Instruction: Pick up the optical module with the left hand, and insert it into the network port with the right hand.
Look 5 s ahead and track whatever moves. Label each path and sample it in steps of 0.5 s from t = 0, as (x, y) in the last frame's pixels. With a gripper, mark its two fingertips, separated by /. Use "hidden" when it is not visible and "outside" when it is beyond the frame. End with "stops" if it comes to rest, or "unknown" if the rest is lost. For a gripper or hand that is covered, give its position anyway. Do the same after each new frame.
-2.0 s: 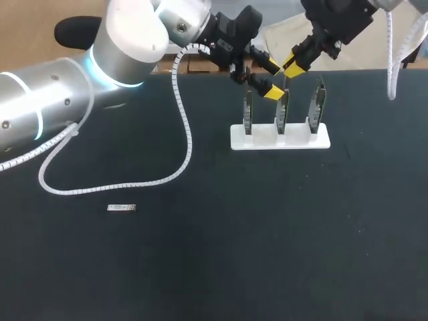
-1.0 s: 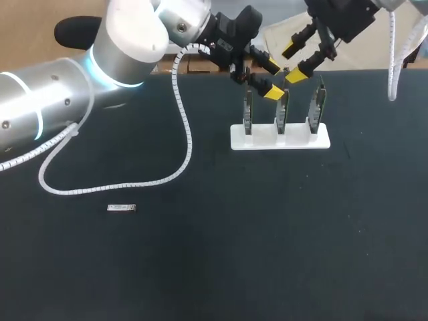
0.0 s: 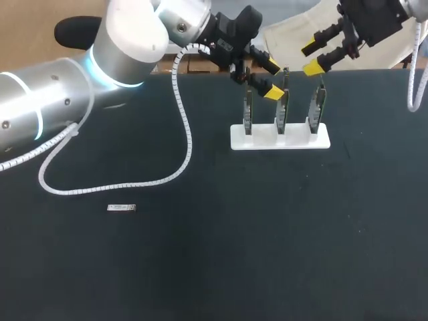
silver optical module: (286, 80) (286, 80) (286, 80) (286, 80) (285, 85) (285, 88) (285, 90) stops
robot's right gripper: (305, 70)/(303, 53) (300, 60)/(300, 59) (287, 62)/(287, 62) (283, 65)/(283, 65) (284, 71)/(284, 71) (283, 77)/(283, 77) (282, 79)/(282, 79) (283, 79)/(283, 79) (282, 80)/(282, 80) (299, 61)/(299, 61) (330, 69)/(330, 68)

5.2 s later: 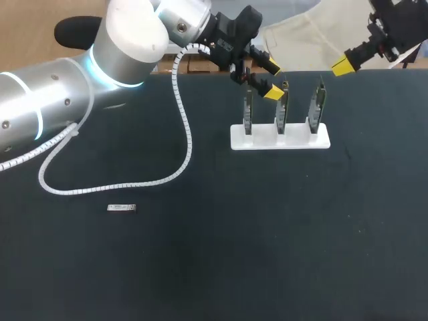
robot's left gripper: (278, 72)/(280, 95) (278, 72)/(280, 95) (278, 72)/(280, 95) (278, 72)/(280, 95) (278, 72)/(280, 95) (278, 51)/(279, 77) (247, 18)/(250, 47) (189, 47)/(197, 75) (166, 82)/(176, 112) (169, 84)/(178, 119) (160, 123)/(169, 157)
robot's right gripper: (333, 71)/(333, 71) (335, 74)/(335, 74) (334, 77)/(334, 77) (334, 79)/(332, 73) (337, 87)/(330, 68) stops

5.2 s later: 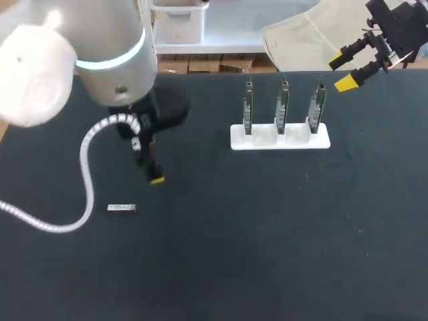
silver optical module: (122, 208) (122, 208) (122, 208) (122, 208) (122, 208) (122, 208) (122, 208) (123, 207) (134, 184) (155, 137) (164, 121)
robot's left gripper: (149, 143)/(157, 178) (109, 169)/(113, 206) (105, 181)/(105, 216) (108, 186)/(108, 220) (108, 192)/(107, 226) (111, 193)/(109, 226) (111, 194)/(111, 225) (110, 207)/(110, 214) (119, 194)/(120, 199) (147, 133)/(148, 138) (151, 125)/(152, 130)

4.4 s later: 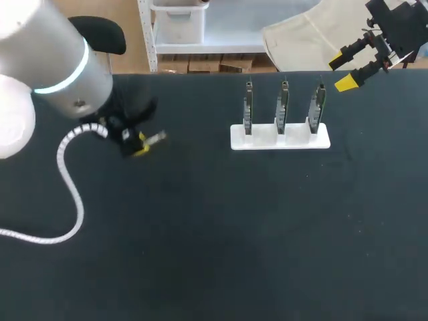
silver optical module: (153, 140) (164, 121) (164, 121) (215, 72) (237, 62) (260, 51) (281, 45) (301, 41) (322, 36) (323, 46) (330, 46)
robot's left gripper: (140, 147)/(141, 152) (151, 125)/(152, 130) (151, 125)/(152, 130) (202, 76)/(203, 82) (250, 52)/(251, 57) (255, 55)/(257, 60) (257, 53)/(258, 58) (293, 40)/(295, 45) (315, 44)/(316, 49) (317, 54)/(319, 58) (326, 54)/(327, 59)

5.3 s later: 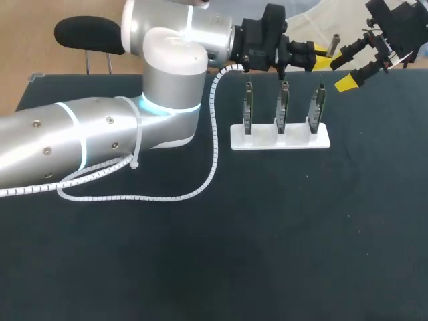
silver optical module: (332, 47) (331, 50) (329, 55) (328, 59) (330, 59) stops
robot's left gripper: (328, 57)/(329, 61) (327, 60)/(327, 63) (325, 64)/(325, 68) (324, 69)/(325, 73) (326, 70)/(327, 73) stops
robot's right gripper: (337, 87)/(330, 68) (337, 87)/(330, 68) (337, 87)/(330, 68) (337, 87)/(330, 68) (337, 87)/(330, 68) (337, 87)/(330, 68) (337, 87)/(330, 68) (337, 87)/(330, 68) (342, 83)/(336, 63) (347, 73)/(338, 51) (343, 65)/(336, 43)

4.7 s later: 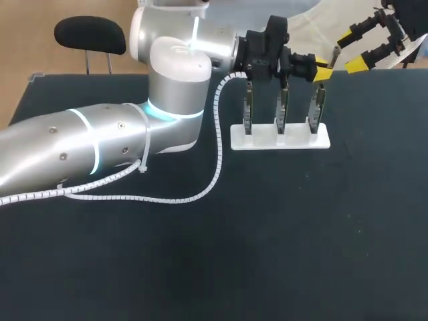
robot's left gripper: (328, 69)/(329, 73) (328, 69)/(329, 73) (328, 69)/(329, 73) (328, 69)/(329, 73) (328, 69)/(329, 73) (329, 69)/(330, 73) (328, 65)/(330, 77) (326, 58)/(331, 84) (325, 56)/(330, 82) (319, 49)/(323, 76) (313, 59)/(318, 83)
robot's right gripper: (346, 68)/(338, 45) (343, 65)/(335, 43) (340, 67)/(332, 44) (337, 67)/(327, 43) (335, 64)/(327, 45) (332, 55)/(331, 51) stops

